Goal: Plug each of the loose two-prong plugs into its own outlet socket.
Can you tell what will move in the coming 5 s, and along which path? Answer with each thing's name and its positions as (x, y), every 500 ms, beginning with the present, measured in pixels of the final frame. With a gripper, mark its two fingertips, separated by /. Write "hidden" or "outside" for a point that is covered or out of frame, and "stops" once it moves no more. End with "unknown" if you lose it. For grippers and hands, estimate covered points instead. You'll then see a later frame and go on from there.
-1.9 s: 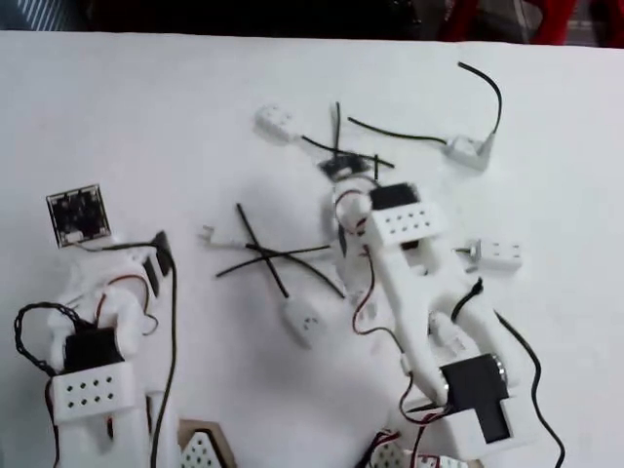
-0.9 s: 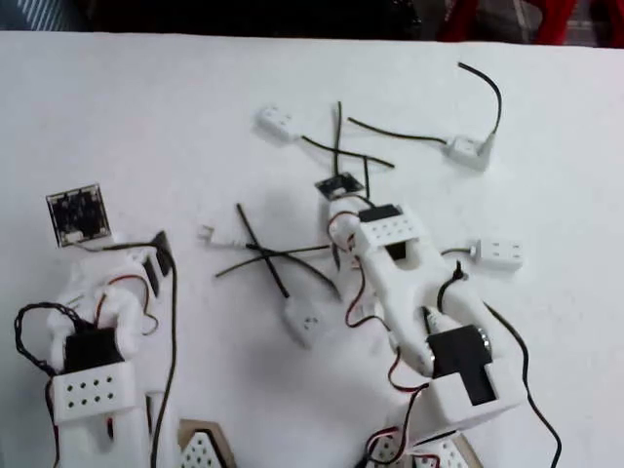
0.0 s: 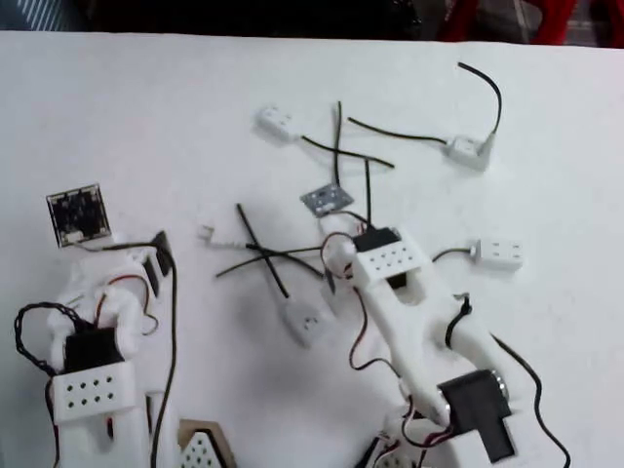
white plug with black cord: (371, 263) (374, 264) hidden (379, 272) hidden (371, 289) (371, 289) (369, 291) (357, 269) (312, 255) (287, 259)
right gripper: (342, 291)/(377, 277) (352, 292)/(385, 281) (357, 294)/(389, 285) (368, 293)/(399, 285) (357, 292)/(388, 283) (358, 296)/(386, 286) (361, 298)/(383, 289) (364, 298)/(380, 290) (352, 278)/(368, 270) (303, 261)/(322, 252) (279, 263)/(298, 255)
left gripper: (163, 233)/(156, 241) (163, 233)/(156, 241) (163, 233)/(156, 241) (163, 233)/(156, 241) (163, 233)/(156, 241) (163, 233)/(156, 241) (163, 233)/(156, 241) (163, 233)/(156, 241) (169, 231)/(162, 239) (219, 227)/(209, 235) (261, 232)/(251, 238)

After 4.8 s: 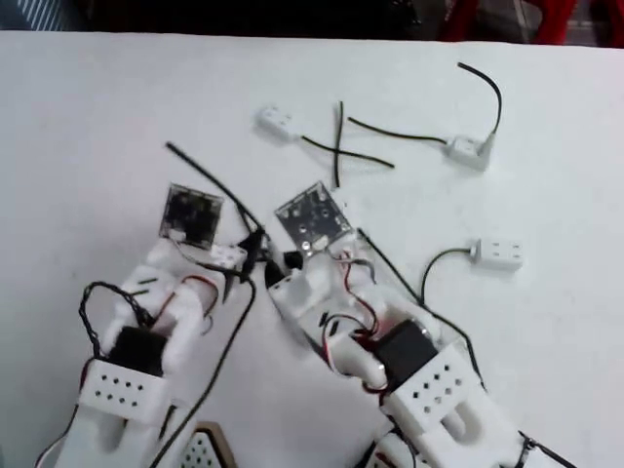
white plug with black cord: (279, 261) (299, 255) (320, 249) (372, 226) (406, 211) (431, 205) (442, 204) (442, 204) (442, 204) (427, 207) (357, 217)
white socket with black cord: (339, 210) (339, 210) (339, 210) (339, 210) (339, 210) (339, 210) (336, 209) (327, 209) (313, 215) (304, 225) (304, 225)
right gripper: (271, 267)/(291, 257) (291, 258)/(310, 251) (311, 249)/(330, 244) (364, 224)/(381, 226) (399, 207)/(415, 213) (424, 200)/(440, 207) (435, 198)/(450, 205) (435, 198)/(450, 205) (435, 198)/(450, 205) (420, 201)/(436, 207) (349, 217)/(366, 214)
left gripper: (263, 231)/(253, 237) (258, 234)/(248, 239) (253, 237)/(243, 242) (258, 275)/(244, 272) (293, 290)/(282, 268) (336, 249)/(319, 221) (346, 221)/(325, 199) (333, 226)/(314, 206) (311, 223)/(293, 201) (280, 185)/(261, 166) (213, 142)/(197, 133)

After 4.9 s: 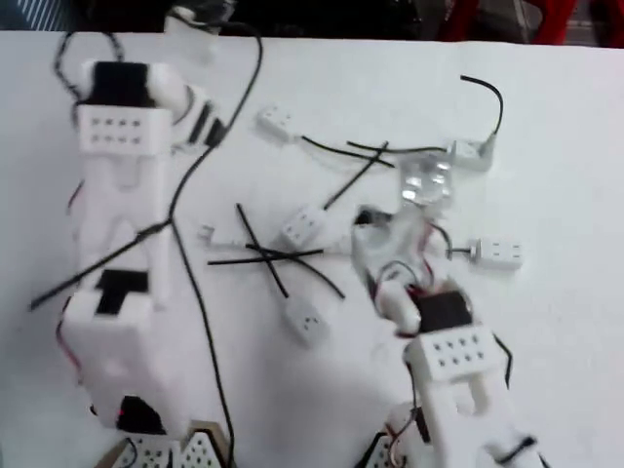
white plug with black cord: (371, 217) (303, 214) (300, 218) (298, 219) (297, 223) (299, 219) (319, 184) (387, 154) (418, 145) hidden hidden
white socket with black cord: (304, 225) (304, 225) (316, 215) (317, 213) (315, 216) (315, 210) (330, 182) (394, 162) (422, 161) (426, 162) (428, 163)
right gripper: (363, 215)/(380, 214) (296, 222)/(311, 213) (296, 227)/(309, 217) (295, 229)/(308, 218) (293, 232)/(307, 222) (294, 228)/(308, 217) (314, 194)/(328, 184) (379, 165)/(393, 156) (409, 161)/(431, 151) (394, 154)/(418, 145) (370, 144)/(394, 136)
left gripper: (223, 135)/(207, 125) (173, 170)/(157, 164) (178, 210)/(164, 208) (182, 221)/(169, 219) (183, 223)/(169, 221) (184, 227)/(170, 225) stops

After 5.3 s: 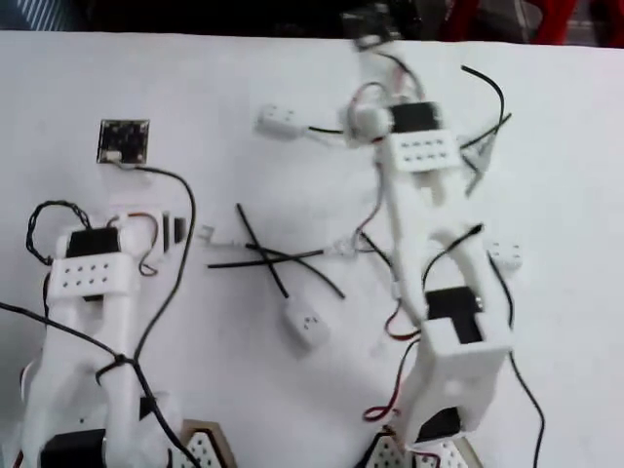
white plug with black cord: hidden (402, 148) (397, 146) (406, 156) (418, 169) (427, 180) (427, 180) (425, 183) (436, 190) stops
white socket with black cord: (429, 164) (421, 164) (427, 160) (434, 163) (445, 168) (454, 172) (454, 172) (452, 173) (459, 173) stops
white socket with black cord: (281, 121) (281, 121) (281, 119) (285, 122) (291, 146) (298, 165) (304, 160) (308, 183) (307, 210) (306, 220) (306, 220)
right gripper: (355, 138)/(380, 132) (300, 154)/(325, 143) (300, 160)/(324, 150) (304, 162)/(322, 155) (311, 168)/(325, 162) (316, 172)/(329, 167) (316, 167)/(329, 163) (312, 186)/(326, 181) (326, 196)/(347, 191) (352, 214)/(378, 211) (386, 237)/(415, 237)

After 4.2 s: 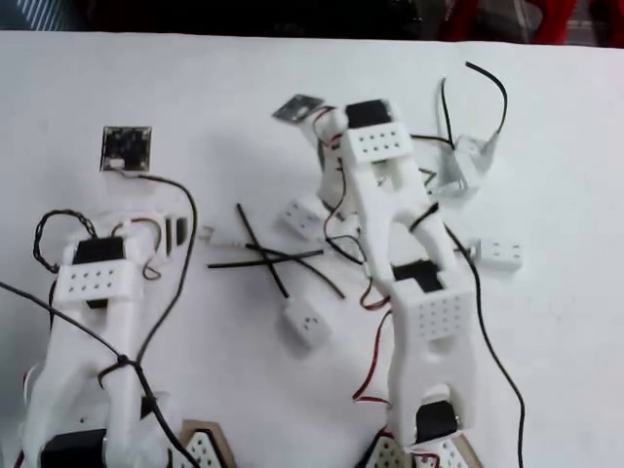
white plug with black cord: hidden hidden (440, 328) (440, 328) (438, 328) (435, 329) (466, 283) (454, 275) (447, 275) (447, 288) (447, 294)
right gripper: (331, 200)/(356, 195) (366, 223)/(393, 221) (400, 246)/(430, 248) (414, 282)/(445, 287) (422, 300)/(448, 306) (426, 307)/(445, 313) (449, 282)/(466, 284) (443, 278)/(462, 279) (440, 277)/(461, 279) (440, 280)/(466, 284) (425, 299)/(455, 303)

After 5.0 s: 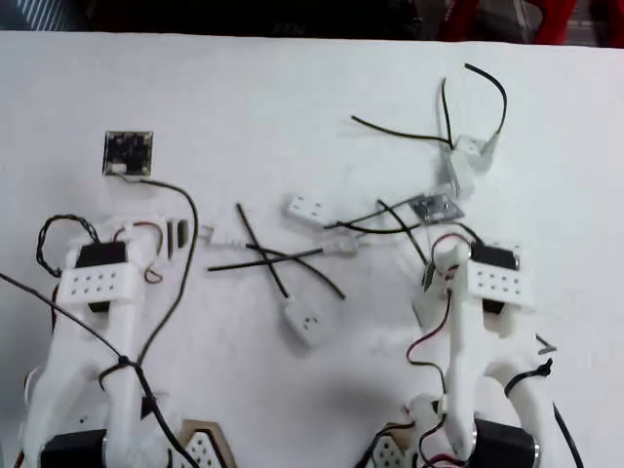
white plug with black cord: (447, 294) (443, 294) (439, 294) (446, 298) (462, 291) (468, 278) stops
right gripper: (425, 299)/(455, 303) (423, 298)/(453, 302) (421, 297)/(451, 301) (437, 295)/(465, 302) (454, 283)/(479, 290) (461, 266)/(488, 274) (466, 273)/(493, 281) (461, 276)/(487, 284) (456, 276)/(482, 284) stops

